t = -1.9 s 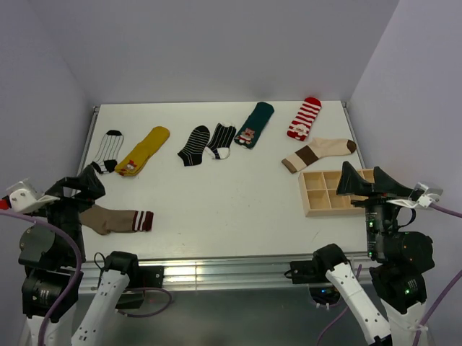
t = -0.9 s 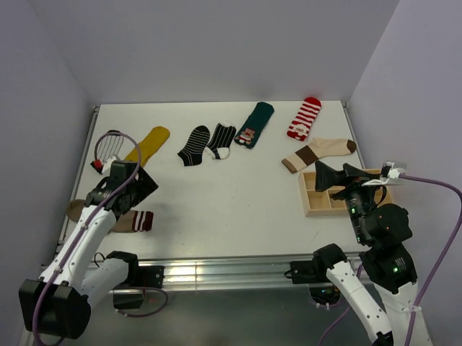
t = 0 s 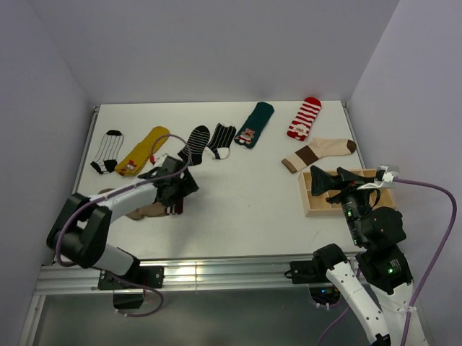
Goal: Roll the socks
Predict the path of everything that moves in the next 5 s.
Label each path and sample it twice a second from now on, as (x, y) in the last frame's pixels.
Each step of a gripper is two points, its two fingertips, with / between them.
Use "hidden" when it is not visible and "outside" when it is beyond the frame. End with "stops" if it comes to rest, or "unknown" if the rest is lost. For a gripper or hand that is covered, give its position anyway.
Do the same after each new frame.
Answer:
brown sock with striped cuff: (139, 205) (164, 198) (165, 197) (179, 198) (181, 198) (183, 198) (188, 199) (189, 200) (192, 202) stops
robot's left gripper: (176, 202)/(196, 190) (201, 198)/(224, 196) (195, 204)/(214, 204) (214, 204)/(229, 207) (214, 205)/(227, 210) (216, 209)/(224, 212) (225, 211)/(225, 211) (226, 210)/(226, 210) (228, 210)/(228, 210) stops
robot's right gripper: (313, 164)/(336, 166) (299, 166)/(322, 166) (284, 172)/(304, 170) (285, 173)/(305, 171) (284, 175)/(304, 173) (284, 176)/(304, 174) (283, 175)/(304, 176) (253, 185)/(270, 188) (235, 192)/(250, 198) (226, 198)/(239, 202) (233, 204)/(233, 204)

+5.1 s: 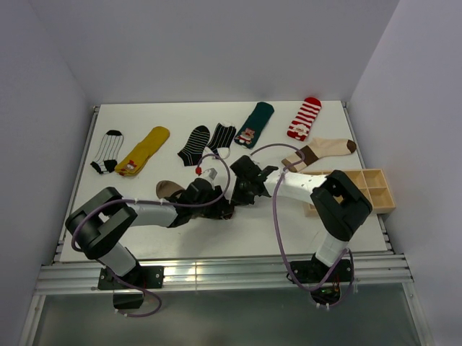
brown sock with striped cuff: (193, 203) (193, 203) (194, 203) (191, 203) (186, 203) (183, 203) (183, 203) (184, 203) (186, 203) stops
robot's left gripper: (227, 211)/(233, 210) (229, 212)/(238, 213) (233, 213)/(233, 213) (227, 213)/(227, 213) (218, 214)/(218, 214) (217, 214)/(217, 214) (218, 215)/(218, 215) (218, 216)/(219, 215) (214, 201)/(224, 198) (218, 211)/(227, 212) (223, 209)/(231, 211)
robot's right gripper: (233, 204)/(233, 204) (234, 205)/(234, 205) (232, 204)/(233, 204) (231, 196)/(237, 199) (226, 201)/(231, 204) (221, 205)/(226, 208) (217, 205)/(221, 206) (220, 206)/(220, 206) (225, 201)/(225, 201) (228, 203)/(228, 203) (228, 205)/(228, 205)

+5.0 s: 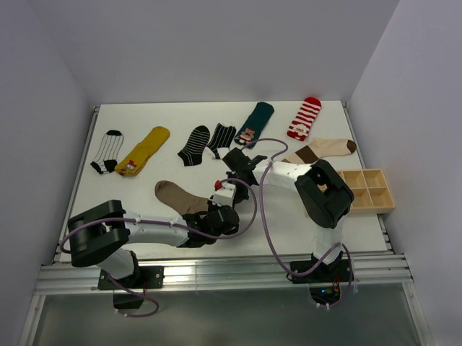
brown sock with striped cuff: (189, 203) (189, 203) (189, 203) (181, 201) (175, 203) (175, 203) (176, 204) (185, 206) (202, 200) stops
robot's left gripper: (223, 210)/(231, 212) (222, 212)/(229, 214) (224, 212)/(225, 213) (216, 212)/(216, 212) (204, 214)/(204, 214) (205, 214)/(205, 214) (206, 214)/(206, 214) (218, 207)/(219, 206) (220, 203)/(229, 202) (229, 206)/(240, 209) (235, 208)/(239, 209)
robot's right gripper: (227, 205)/(227, 205) (226, 205)/(226, 205) (225, 204)/(226, 205) (224, 188)/(232, 192) (217, 199)/(225, 202) (207, 205)/(215, 208) (205, 205)/(208, 206) (224, 200)/(225, 200) (240, 199)/(240, 199) stops

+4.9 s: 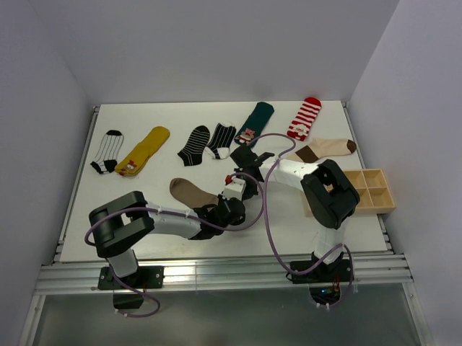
brown sock with striped cuff: (201, 199) (199, 200) (188, 201) (181, 203) (181, 204) (182, 205) (190, 203) (199, 196) stops
robot's left gripper: (234, 207)/(240, 209) (231, 213)/(231, 213) (211, 212)/(211, 212) (204, 218)/(204, 218) (204, 218)/(204, 218) (201, 219)/(204, 213) (195, 205)/(199, 200) (201, 193)/(205, 190) (202, 192)/(207, 190) (211, 195)/(221, 195) (224, 201)/(233, 204)
robot's right gripper: (238, 200)/(239, 200) (232, 201)/(238, 203) (228, 194)/(235, 197) (215, 209)/(222, 211) (203, 209)/(211, 212) (208, 210)/(208, 210) (223, 203)/(223, 203) (229, 201)/(229, 201) stops

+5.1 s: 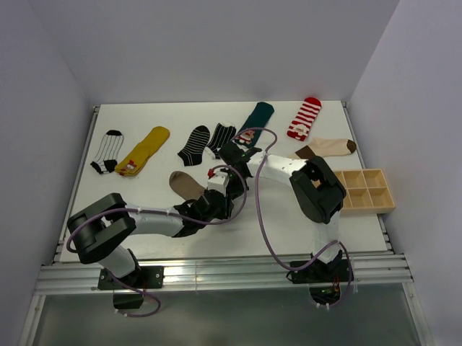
robot's left gripper: (226, 203)/(233, 205) (227, 207)/(227, 207) (219, 207)/(219, 207) (211, 210)/(211, 210) (212, 209)/(212, 209) (205, 208)/(214, 205) (212, 208)/(221, 208) (220, 206)/(232, 208) (225, 206)/(229, 206) (224, 206)/(224, 206) (216, 204)/(216, 204)
robot's right gripper: (230, 200)/(230, 200) (229, 201)/(229, 201) (227, 200)/(235, 201) (216, 203)/(223, 204) (215, 206)/(215, 206) (222, 202)/(222, 202) (227, 201)/(227, 201) (229, 202)/(229, 202) (228, 202)/(228, 202) (225, 201)/(235, 204) (221, 195)/(229, 199)

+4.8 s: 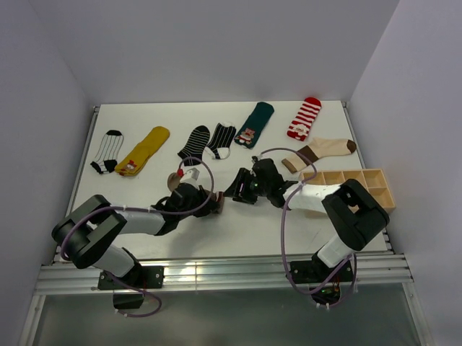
brown sock with striped cuff: (193, 194) (193, 195) (191, 194) (191, 194) (196, 194) (199, 194) (200, 194) (201, 193) (201, 193) (204, 197) (206, 200)
robot's left gripper: (218, 205)/(218, 205) (212, 205)/(212, 205) (209, 208)/(209, 208) (204, 207)/(209, 201) (212, 199)/(222, 199) (219, 204)/(228, 206) (223, 204)/(223, 204) (217, 203)/(217, 203) (211, 199)/(211, 199) (214, 205)/(214, 205) (218, 209)/(218, 208)
robot's right gripper: (224, 194)/(233, 198) (216, 199)/(223, 203) (211, 200)/(215, 202) (214, 199)/(215, 200) (223, 198)/(224, 198) (224, 199)/(226, 200) (222, 198)/(227, 200) (225, 192)/(232, 195) (217, 194)/(223, 198) stops

